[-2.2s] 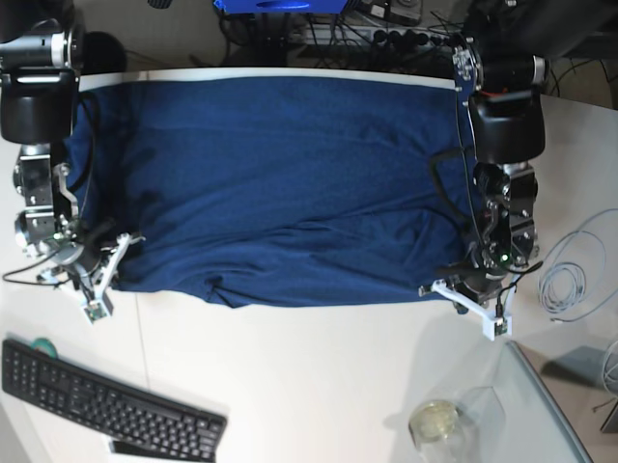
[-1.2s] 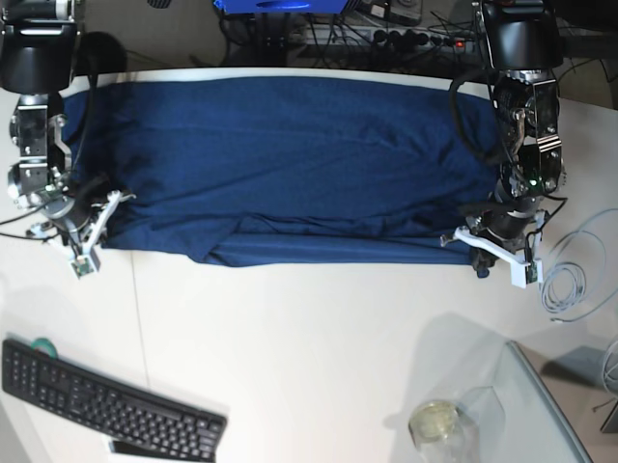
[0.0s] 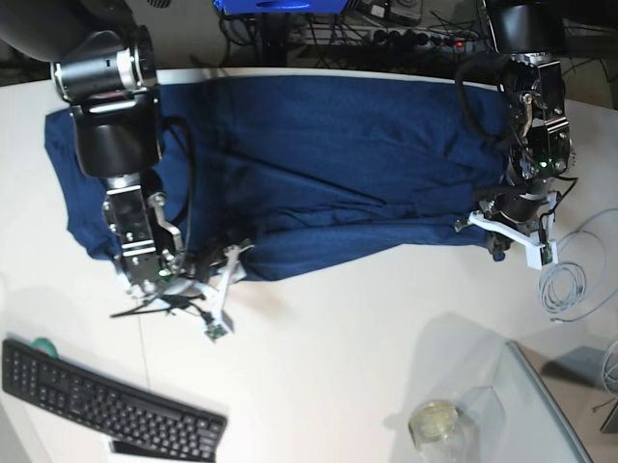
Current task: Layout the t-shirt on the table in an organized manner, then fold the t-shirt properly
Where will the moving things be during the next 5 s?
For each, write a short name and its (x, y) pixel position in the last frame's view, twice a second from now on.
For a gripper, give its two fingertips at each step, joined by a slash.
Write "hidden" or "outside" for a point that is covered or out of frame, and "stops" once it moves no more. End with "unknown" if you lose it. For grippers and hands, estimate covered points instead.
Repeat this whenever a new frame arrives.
dark blue t-shirt: (263, 174) (263, 174) (268, 182) (269, 184) (266, 176) (263, 168) (263, 164) stops
robot's left gripper: (493, 248)/(491, 249) (493, 248)/(491, 249) (495, 257)/(493, 258) (502, 285)/(499, 286) (497, 241)/(495, 242) (493, 219)/(491, 219) (496, 215)/(494, 216) (493, 210)/(491, 210) (493, 199)/(490, 200) (503, 194)/(485, 195) (522, 185)/(475, 187)
robot's right gripper: (238, 282)/(210, 296) (273, 276)/(239, 291) (257, 300)/(256, 301) (250, 326)/(249, 327) (232, 284)/(230, 285) (232, 234)/(230, 235) (230, 221)/(228, 221) (230, 213)/(229, 214) (230, 197)/(227, 198) (168, 277)/(131, 283) (149, 284)/(116, 280)

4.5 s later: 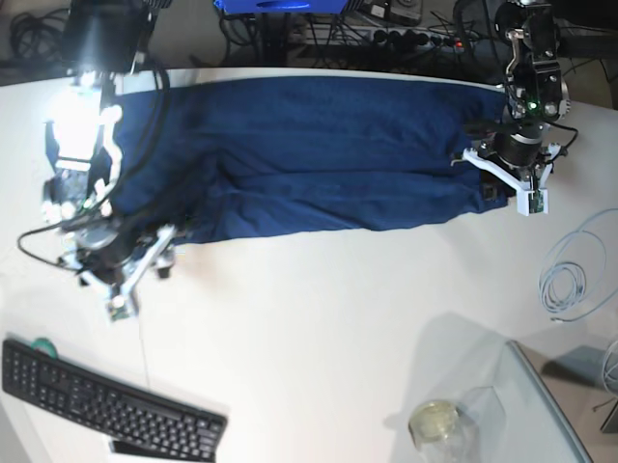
robot's left gripper: (503, 194)/(485, 195) (522, 185)/(475, 187) (532, 161)/(518, 163) (477, 148)/(476, 148) (481, 150)/(481, 150) (482, 159)/(482, 159) (484, 166)/(484, 166) (482, 163)/(482, 163) (481, 161)/(481, 162) (482, 163)/(482, 163) (487, 175)/(487, 175)
robot's right gripper: (168, 277)/(131, 283) (149, 284)/(116, 280) (137, 281)/(107, 274) (122, 274)/(121, 274) (105, 253)/(105, 253) (79, 238)/(79, 238) (102, 255)/(82, 245) (106, 240)/(97, 235) (88, 243)/(88, 243) (83, 233)/(82, 233) (94, 218)/(91, 217)

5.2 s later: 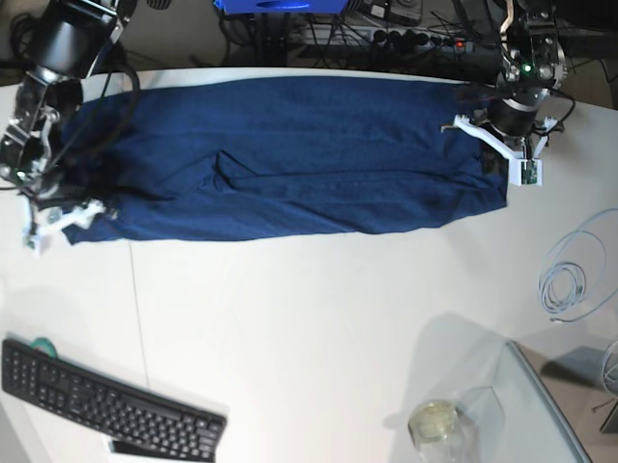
dark blue t-shirt: (273, 158) (273, 158) (271, 166) (267, 178) (267, 178) (267, 178) (267, 178) (267, 178) (267, 176) (247, 174) (229, 174)
robot's left gripper: (487, 169)/(487, 169) (481, 151)/(481, 151) (478, 176)/(478, 176) (463, 206)/(463, 206) (520, 210)/(520, 210) (507, 220)/(464, 232) (508, 211)/(470, 229) (465, 216)/(463, 217) (488, 225)/(485, 226) (427, 216)/(424, 216) (342, 228)/(338, 228)
robot's right gripper: (92, 222)/(71, 209) (89, 252)/(88, 252) (69, 235)/(68, 235) (57, 228)/(57, 228) (39, 253)/(39, 252) (70, 230)/(69, 230) (69, 224)/(69, 224) stops

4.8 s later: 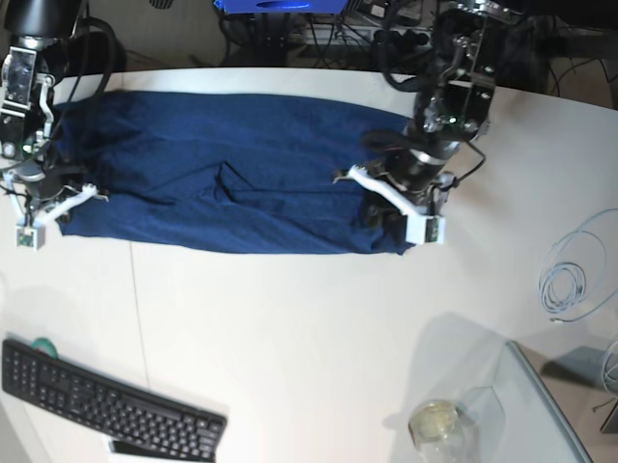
dark blue t-shirt: (232, 174) (224, 174) (216, 174) stops
robot's left gripper: (369, 224)/(365, 224) (293, 212)/(289, 212) (277, 219)/(273, 219) (254, 215)/(250, 214) (246, 219)/(242, 219) (260, 215)/(217, 208) (243, 230)/(233, 228) (316, 222)/(316, 222) (313, 201)/(313, 201) (287, 175)/(287, 175) (246, 156)/(246, 156)

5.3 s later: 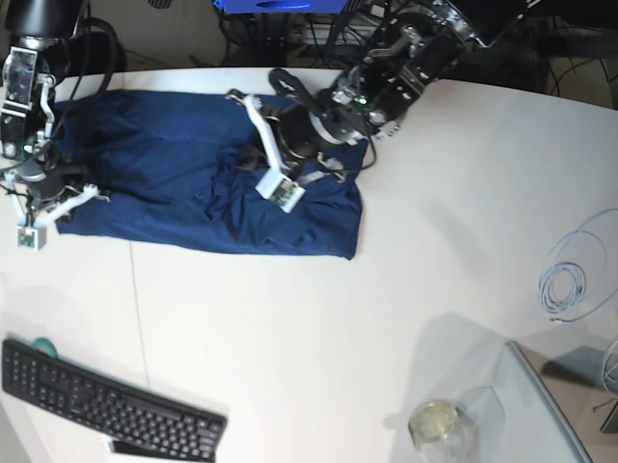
dark blue t-shirt: (212, 174) (212, 174) (212, 174) (212, 174) (217, 166) (220, 163) (221, 165) (222, 169) (222, 174) stops
robot's left gripper: (242, 162)/(242, 162) (271, 174)/(271, 174) (237, 122)/(237, 122) (327, 170)/(327, 170) (337, 127)/(337, 127) (355, 158)/(355, 158) (356, 220)/(356, 220) (405, 248)/(405, 248) (475, 177)/(475, 177) (472, 179)/(472, 179) (458, 189)/(458, 189)
robot's right gripper: (66, 226)/(66, 225) (66, 226)/(66, 226) (66, 227)/(66, 226) (66, 229)/(65, 229) (66, 229)/(65, 229) (68, 229)/(67, 229) (76, 232)/(70, 230) (50, 217)/(27, 200) (77, 169)/(56, 156) (69, 175)/(51, 160) (58, 179)/(39, 164)

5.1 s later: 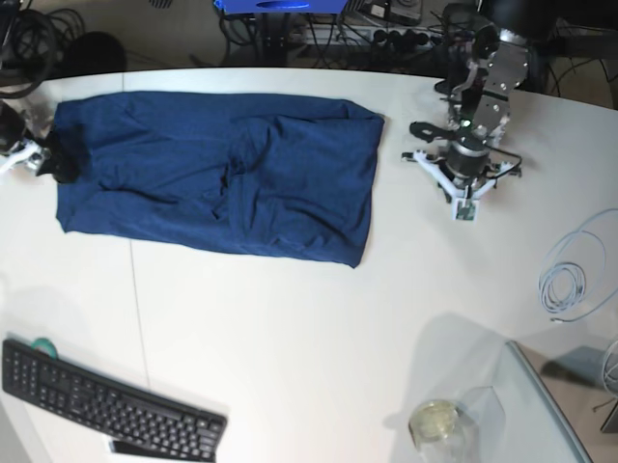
dark blue t-shirt: (219, 176) (225, 176) (233, 176) (250, 176) (267, 176) (286, 176) (310, 173) (323, 173) (332, 173) (339, 173) (340, 173)
robot's left gripper: (447, 197)/(447, 197) (395, 216)/(395, 216) (382, 218)/(382, 218) (364, 215)/(364, 215) (353, 216)/(353, 216) (354, 213)/(354, 213) (382, 206)/(382, 206) (435, 197)/(435, 197) (402, 181)/(402, 181) (419, 181)/(419, 181) (530, 162)/(530, 162)
robot's right gripper: (71, 181)/(51, 167) (105, 189)/(86, 177) (122, 183)/(105, 176) (122, 177)/(120, 177) (185, 202)/(183, 202) (310, 205)/(308, 205) (358, 199)/(356, 199) (357, 204)/(355, 204) (387, 193)/(385, 193) (398, 190)/(396, 190) (407, 199)/(379, 203)

